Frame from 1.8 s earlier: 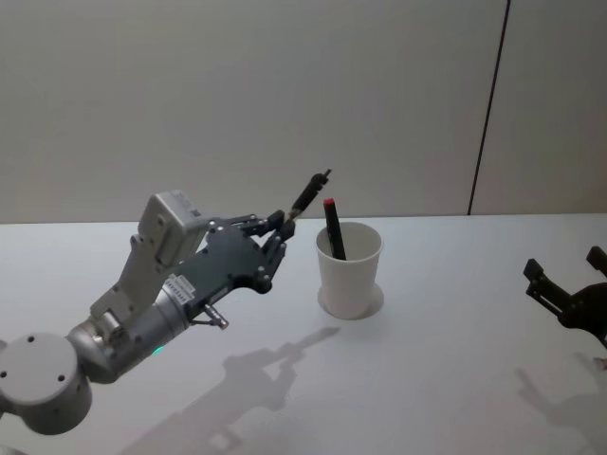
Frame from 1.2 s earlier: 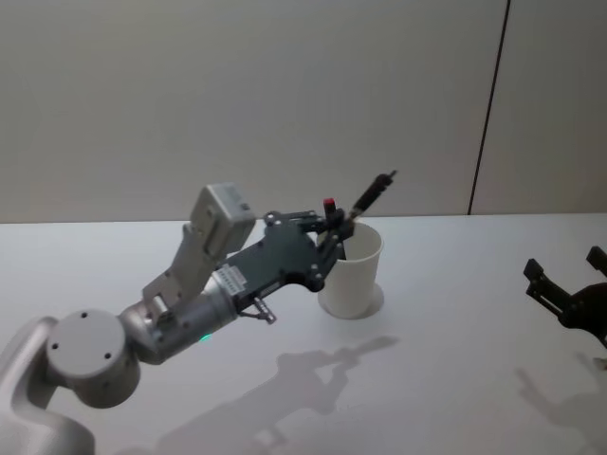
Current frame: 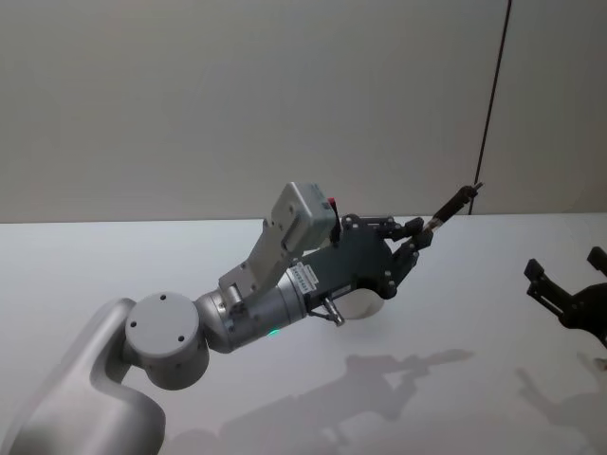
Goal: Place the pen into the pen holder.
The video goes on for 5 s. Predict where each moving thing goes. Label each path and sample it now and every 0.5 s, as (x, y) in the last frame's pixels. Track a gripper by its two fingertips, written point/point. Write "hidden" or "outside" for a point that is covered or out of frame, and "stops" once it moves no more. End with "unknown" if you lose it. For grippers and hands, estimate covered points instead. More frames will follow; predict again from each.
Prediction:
black ballpoint pen: (434, 225) (438, 225) (443, 226) stops
robot's right gripper: (530, 267)/(592, 254) (530, 267)/(592, 253) (526, 258)/(585, 243) (525, 247)/(575, 231) (538, 235)/(573, 223) (548, 224)/(571, 217) (528, 227)/(557, 220) (497, 228)/(535, 224) (477, 223)/(516, 221) (457, 220)/(495, 220) (450, 215)/(489, 217)

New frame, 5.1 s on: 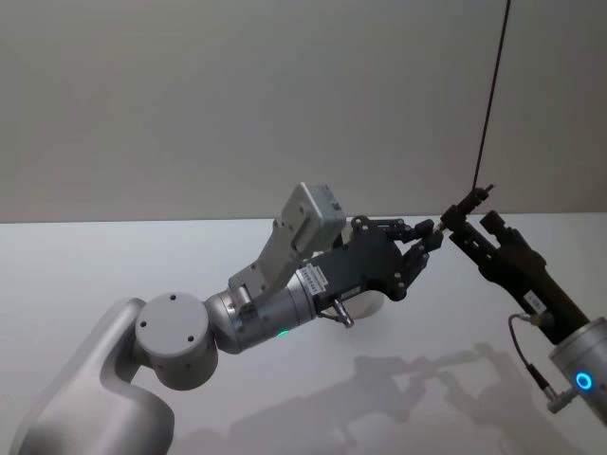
black ballpoint pen: (446, 227) (446, 227) (447, 227) (449, 227) (450, 227) (448, 225) (449, 224) (454, 222) (472, 213) (492, 195) (506, 180)
robot's left gripper: (429, 228)/(435, 236) (429, 228)/(435, 236) (429, 228)/(435, 236) (429, 228)/(435, 236) (429, 228)/(435, 236) (429, 228)/(435, 236) (425, 217)/(445, 245) (415, 205)/(455, 258) stops
robot's right gripper: (449, 213)/(488, 216) (442, 205)/(480, 210) (436, 201)/(474, 206) (444, 199)/(466, 202) (455, 199)/(462, 200) (457, 197)/(464, 197) (458, 195)/(465, 196) (462, 193)/(469, 193) (483, 181)/(491, 180) (501, 162)/(508, 160) (511, 148)/(517, 145)

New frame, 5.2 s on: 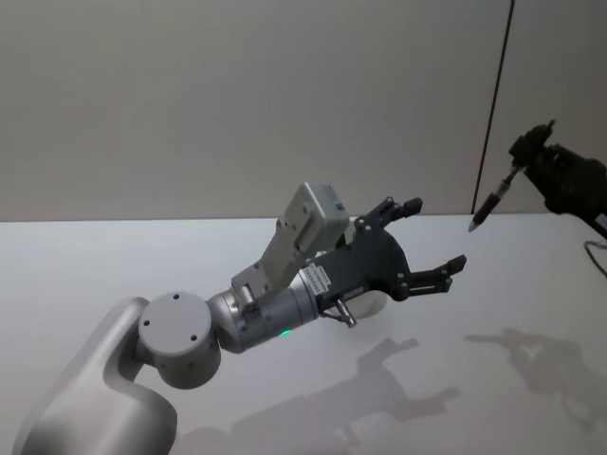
black ballpoint pen: (511, 175) (494, 168) (476, 161) (459, 155) (433, 157) (411, 166) (400, 172) (379, 203) (354, 245) (347, 247) (347, 247)
robot's right gripper: (514, 144)/(520, 141) (505, 137)/(510, 133) (486, 129)/(489, 125) (463, 126)/(466, 122) (435, 129)/(439, 126) (410, 139)/(414, 136) (394, 147)/(397, 143) (383, 154)/(389, 148) (375, 162)/(392, 146) (384, 161)/(407, 138) (411, 150)/(435, 126)

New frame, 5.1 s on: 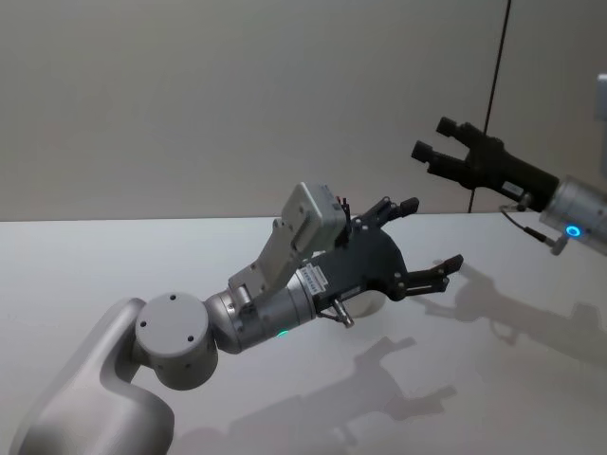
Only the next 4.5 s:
robot's left gripper: (414, 204)/(455, 259) (414, 204)/(455, 259) (414, 204)/(455, 259) (414, 204)/(455, 259) (405, 203)/(447, 257) (362, 201)/(410, 248) (319, 204)/(372, 244) (277, 212)/(335, 246) (250, 219)/(310, 249) (249, 219)/(310, 249)
robot's right gripper: (417, 149)/(442, 124) (454, 154)/(483, 129) (485, 175)/(521, 151) (512, 199)/(553, 176) (509, 209)/(552, 186) (484, 236)/(534, 213) (469, 258)/(526, 237) (465, 270)/(528, 250) stops

